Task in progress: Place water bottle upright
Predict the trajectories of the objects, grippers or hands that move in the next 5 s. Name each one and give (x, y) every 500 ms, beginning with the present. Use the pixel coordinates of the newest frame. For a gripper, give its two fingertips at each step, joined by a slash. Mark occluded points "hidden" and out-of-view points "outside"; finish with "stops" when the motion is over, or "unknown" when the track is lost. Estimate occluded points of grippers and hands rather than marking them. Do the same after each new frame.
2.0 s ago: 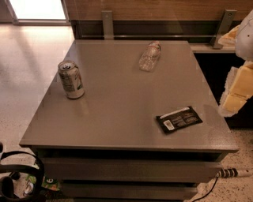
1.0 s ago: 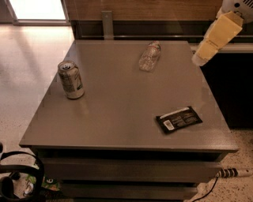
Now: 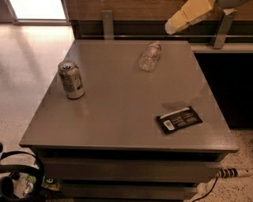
robot gripper with yellow fingers: (168, 30)/(227, 13) (165, 29)/(222, 15) (156, 28)/(210, 21) (144, 28)/(195, 29) (134, 32)/(184, 34) (126, 38)/(175, 39) (122, 46)/(170, 47) (127, 51)/(170, 51) (131, 56)/(170, 56) (138, 57)/(162, 56) (140, 58)/(159, 56)

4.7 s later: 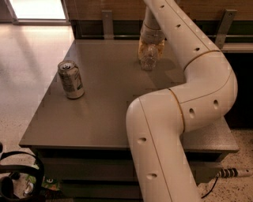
clear plastic water bottle: (150, 55) (150, 54) (150, 54) (153, 50) (156, 48) (160, 47) (168, 47) (174, 46) (174, 46) (172, 37) (171, 30)
robot gripper with yellow fingers: (140, 58)/(159, 56) (140, 58)/(158, 56) (140, 58)/(158, 56) (144, 54)/(162, 53) (148, 52)/(165, 51) (153, 51)/(169, 50) (159, 51)/(177, 49) (163, 50)/(183, 48) (162, 50)/(183, 48) (162, 43)/(181, 38) (162, 38)/(179, 31)

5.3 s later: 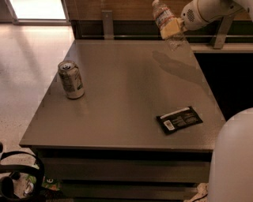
clear plastic water bottle: (169, 26) (168, 26) (167, 22) (167, 19) (168, 19) (168, 23) (168, 26) (164, 30) (161, 36) (161, 41) (162, 44)
robot gripper with yellow fingers: (162, 36)/(177, 28) (162, 37)/(177, 29) (161, 34)/(174, 26) (161, 31)/(172, 22) (161, 32)/(171, 22) (162, 36)/(172, 25) (161, 40)/(170, 29) (158, 43)/(167, 33) (156, 49)/(165, 38) (156, 54)/(165, 43) (157, 56)/(166, 46)

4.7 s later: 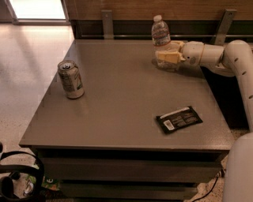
clear plastic water bottle: (162, 43) (162, 44) (165, 44) (168, 44) (171, 43) (172, 42) (173, 40) (172, 39) (169, 38) (169, 42) (170, 44)
robot gripper with yellow fingers: (157, 55)/(166, 45) (157, 56)/(166, 46) (159, 56)/(168, 47) (161, 56)/(171, 46) (164, 55)/(174, 46) (165, 54)/(175, 44) (166, 52)/(176, 43) (164, 51)/(174, 42) (162, 50)/(172, 41) (162, 54)/(172, 45) (161, 55)/(172, 47)

